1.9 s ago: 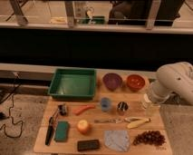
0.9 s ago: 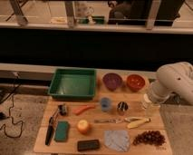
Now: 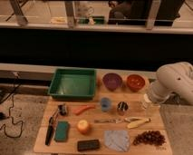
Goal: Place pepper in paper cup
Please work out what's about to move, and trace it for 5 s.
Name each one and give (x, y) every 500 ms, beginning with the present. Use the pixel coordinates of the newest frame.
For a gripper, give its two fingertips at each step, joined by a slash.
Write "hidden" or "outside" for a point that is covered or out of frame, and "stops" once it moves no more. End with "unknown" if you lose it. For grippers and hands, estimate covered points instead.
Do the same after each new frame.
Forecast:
robot's right gripper: (149, 114)/(142, 92) (149, 114)/(142, 92) (142, 115)/(135, 93) (133, 118)/(126, 96) (133, 118)/(126, 96) (126, 121)/(120, 99) (111, 121)/(106, 99) (110, 121)/(105, 99) (103, 124)/(98, 103) (94, 124)/(89, 104) (89, 123)/(84, 103)

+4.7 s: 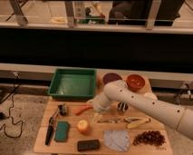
robot's right gripper: (91, 124)/(86, 104) (88, 123)/(83, 103) (88, 122)/(82, 103) (88, 120)/(82, 101) (88, 120)/(82, 101) (87, 121)/(81, 102) (85, 120)/(80, 103) (84, 118)/(79, 104) (83, 119)/(78, 105) (80, 117)/(75, 104) (79, 119)/(74, 106)

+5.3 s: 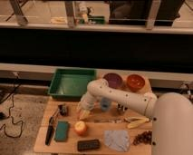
red chili pepper: (82, 109) (83, 109) (84, 109) (85, 109) (84, 108) (86, 105) (89, 101) (91, 100) (92, 99) (96, 92) (100, 90)
robot's right gripper: (80, 117)/(77, 110) (80, 114)/(79, 112) (80, 114)/(79, 111) (82, 115)/(81, 112) (80, 114)/(79, 111) (80, 110)/(79, 107) (84, 105)/(83, 102) (86, 103)/(85, 100) (86, 103)/(85, 100) (91, 94)/(90, 91) (95, 92)/(95, 88)

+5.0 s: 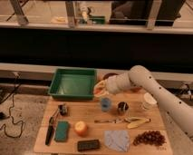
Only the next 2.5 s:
red chili pepper: (100, 90) (100, 90) (106, 86) (112, 82) (120, 81) (123, 81)
robot's right gripper: (95, 92)/(95, 88) (95, 92)/(94, 88) (95, 91)/(95, 88) (106, 83)/(106, 80) (114, 81)/(115, 78) (118, 80)/(119, 77)

